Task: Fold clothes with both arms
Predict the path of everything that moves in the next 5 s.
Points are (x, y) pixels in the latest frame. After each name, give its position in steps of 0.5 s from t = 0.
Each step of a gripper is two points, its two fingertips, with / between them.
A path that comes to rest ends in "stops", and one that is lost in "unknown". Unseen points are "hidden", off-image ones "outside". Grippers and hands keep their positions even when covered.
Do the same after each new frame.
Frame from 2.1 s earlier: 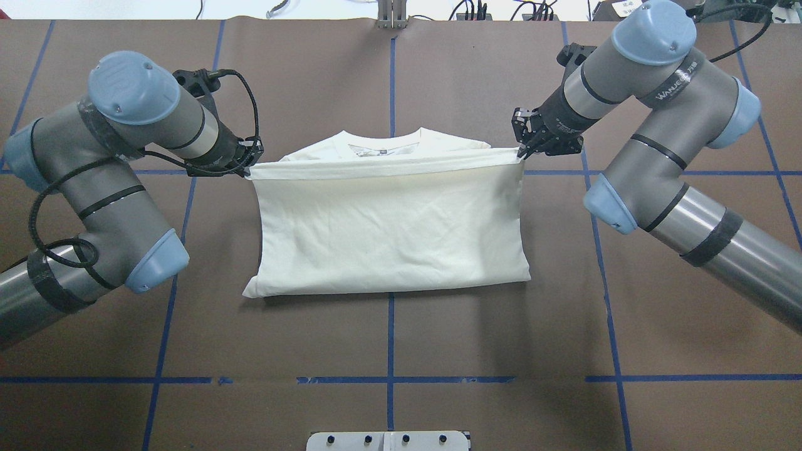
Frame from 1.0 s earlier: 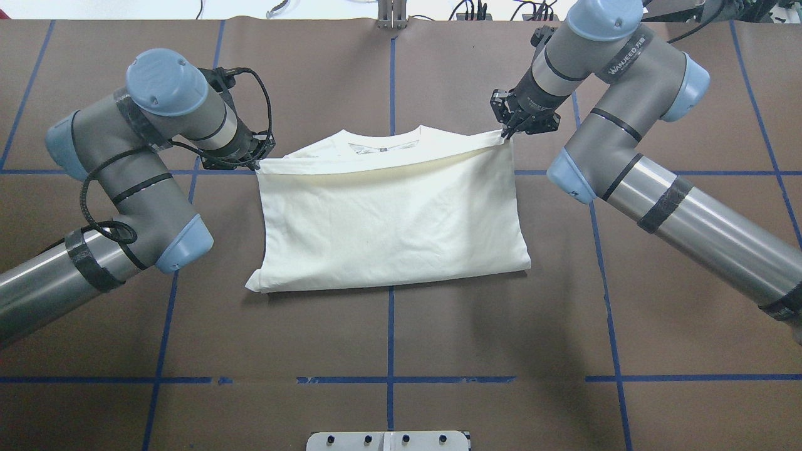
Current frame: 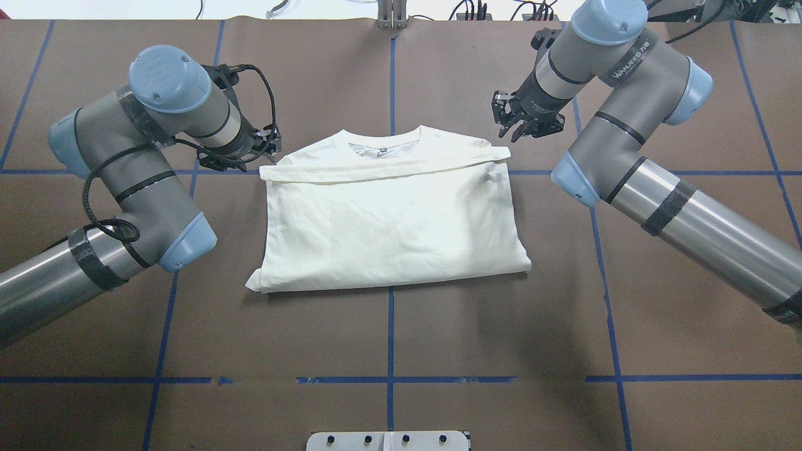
white T-shirt: (390, 213) (390, 213) (390, 213) (390, 213) (390, 213) (391, 215) (410, 232) (444, 263) (459, 290) (467, 306) (467, 306)
robot's left gripper: (248, 167)/(269, 160) (228, 161)/(273, 146) (214, 163)/(264, 146) (213, 165)/(264, 148) (215, 167)/(265, 150) (215, 168)/(266, 151) (216, 168)/(266, 150) (224, 177)/(275, 159) (250, 212)/(300, 193) (293, 304)/(339, 282) (307, 305)/(346, 286)
robot's right gripper: (503, 136)/(509, 138) (495, 136)/(533, 150) (503, 202)/(545, 213) (499, 245)/(542, 252) (506, 253)/(526, 256) (513, 258)/(514, 258) (542, 312)/(544, 312) (564, 404)/(566, 404) (535, 409)/(562, 414) (494, 310)/(542, 327) (490, 288)/(537, 305)

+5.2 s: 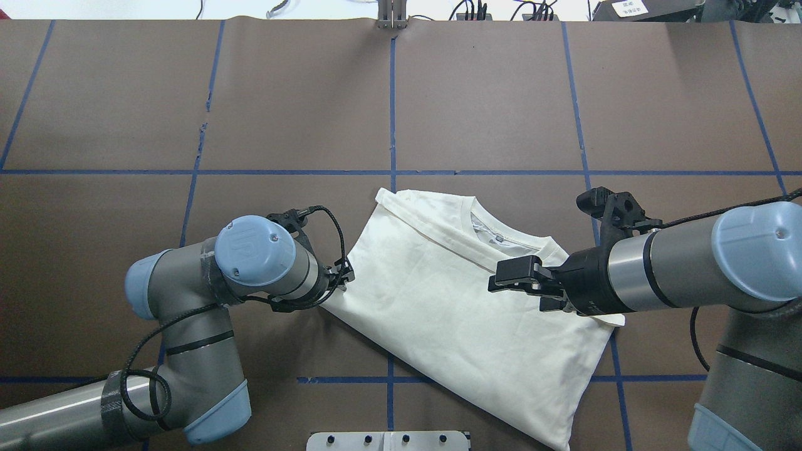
white T-shirt: (467, 306) (466, 305) (442, 285) (403, 243) (392, 212) stops
robot's left gripper: (309, 301)/(343, 285) (325, 293)/(327, 292) (311, 225)/(313, 224) (310, 136)/(311, 136) (334, 95)/(336, 95) (317, 77)/(333, 71) (292, 72)/(332, 58) (240, 121)/(287, 109) (201, 169)/(254, 158) (195, 180)/(249, 170) (197, 183)/(250, 173)
robot's right gripper: (491, 286)/(538, 303) (491, 284)/(538, 302) (493, 280)/(540, 299) (498, 272)/(544, 291) (498, 256)/(543, 276) (492, 246)/(537, 266) (475, 236)/(525, 249) (442, 254)/(494, 256) (426, 270)/(474, 267) (424, 278)/(470, 273) (429, 287)/(475, 281)

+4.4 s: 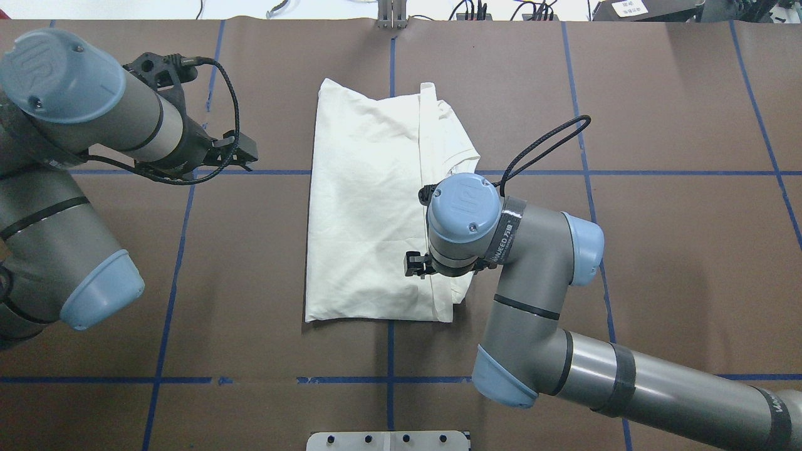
robot's left gripper: (195, 179)/(249, 169) (196, 182)/(250, 173) (201, 189)/(255, 179) (209, 196)/(262, 187) (212, 199)/(265, 190) (217, 204)/(270, 195) stops
robot's right gripper: (424, 277)/(470, 272) (428, 287)/(474, 281) (432, 288)/(478, 281) (439, 287)/(484, 279) (454, 278)/(499, 268) (483, 260)/(528, 249) (470, 240)/(517, 228) (433, 225)/(479, 213) (430, 223)/(474, 211) (437, 224)/(480, 212) (459, 212)/(502, 200)

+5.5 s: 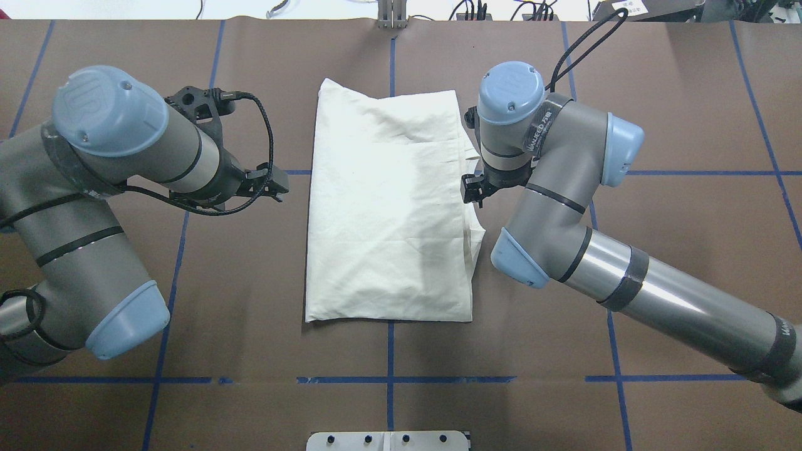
robot's left gripper: (226, 206)/(279, 197) (259, 268)/(306, 248) (290, 319)/(327, 291) (300, 322)/(331, 298) (307, 320)/(326, 305) (314, 320)/(317, 317) stops
robot's right gripper: (481, 205)/(526, 193) (464, 198)/(513, 190) (459, 200)/(511, 195) (459, 200)/(511, 196) (461, 201)/(513, 197) (462, 202)/(514, 197) (457, 208)/(509, 206) (434, 248)/(483, 262) (434, 282)/(480, 297) stops

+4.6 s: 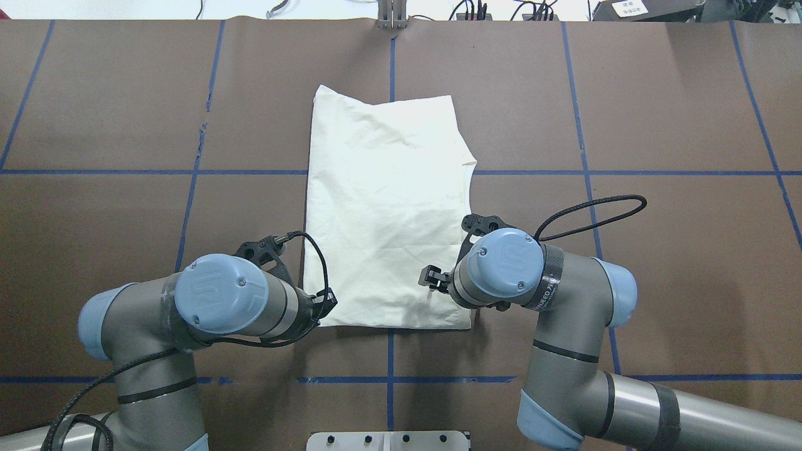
white T-shirt: (388, 214) (388, 214) (388, 214) (388, 214) (389, 215) (389, 217) (390, 220) (390, 257) (389, 265) (388, 248) (387, 231)
robot's left gripper: (314, 321)/(315, 320) (313, 320)/(314, 320) (313, 321)/(314, 320) (313, 321)/(314, 321) (313, 321)/(314, 321) (312, 321)/(314, 320) (315, 325)/(316, 324) (327, 380)/(328, 379) (320, 395)/(322, 394) (312, 333)/(314, 332) (307, 240)/(309, 239)
robot's right gripper: (435, 287)/(480, 301) (431, 286)/(476, 300) (431, 287)/(475, 301) (434, 289)/(470, 300) (442, 292)/(456, 296) (445, 291)/(448, 292) (446, 292)/(449, 293) (450, 321)/(453, 322) (453, 337)/(457, 338) (445, 286)/(448, 287) (433, 233)/(437, 235)

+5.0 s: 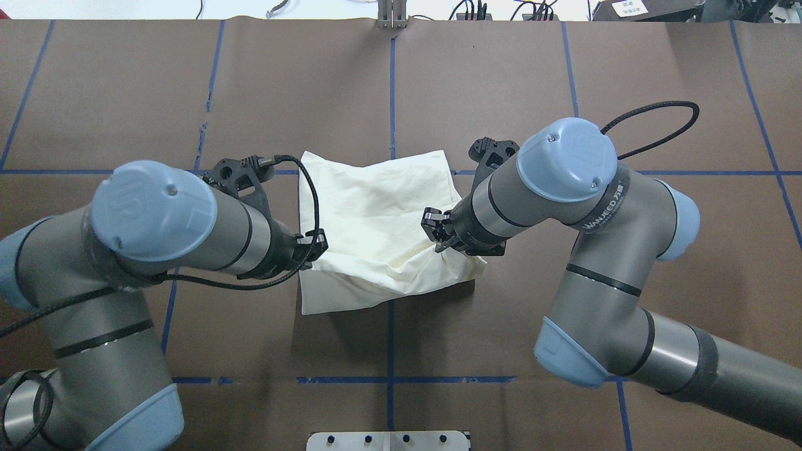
white T-shirt: (387, 232) (388, 223) (389, 215) (389, 211) stops
robot's left gripper: (307, 244)/(309, 243) (312, 205)/(313, 205) (307, 189)/(308, 188) (302, 182)/(303, 182) (312, 175)/(314, 175) (295, 161)/(317, 154) (269, 150)/(314, 134) (252, 163)/(298, 146) (238, 170)/(285, 153) stops
robot's right gripper: (434, 236)/(438, 237) (427, 196)/(430, 197) (431, 181)/(434, 182) (434, 170)/(437, 172) (430, 167)/(435, 169) (430, 152)/(458, 165) (414, 148)/(458, 168) (389, 192)/(435, 200) (376, 193)/(421, 189) (377, 185)/(419, 178) (381, 151)/(422, 145)

